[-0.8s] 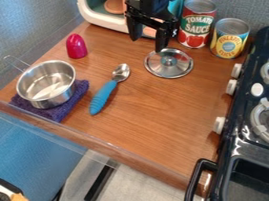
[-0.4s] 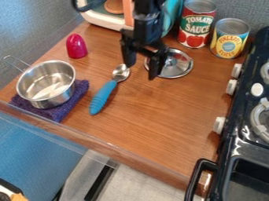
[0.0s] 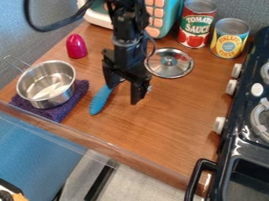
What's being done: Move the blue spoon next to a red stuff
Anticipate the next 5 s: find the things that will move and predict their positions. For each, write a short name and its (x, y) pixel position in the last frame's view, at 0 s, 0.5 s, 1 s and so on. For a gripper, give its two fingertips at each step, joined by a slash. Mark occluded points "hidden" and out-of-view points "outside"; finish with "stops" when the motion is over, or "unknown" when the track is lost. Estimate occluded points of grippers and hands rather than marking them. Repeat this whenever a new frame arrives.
blue-handled spoon: (108, 89) (105, 89) (103, 89) (103, 89) (105, 89) (109, 91) (109, 73) (109, 54) (110, 54) stops
black robot gripper: (111, 87)/(134, 104) (104, 85)/(127, 102) (96, 76)/(120, 93) (92, 83)/(116, 99) (93, 88)/(115, 104) (98, 94)/(113, 104) (99, 76)/(112, 84) (99, 58)/(112, 64) (101, 58)/(112, 63) (98, 57)/(114, 63) (91, 48)/(113, 56)

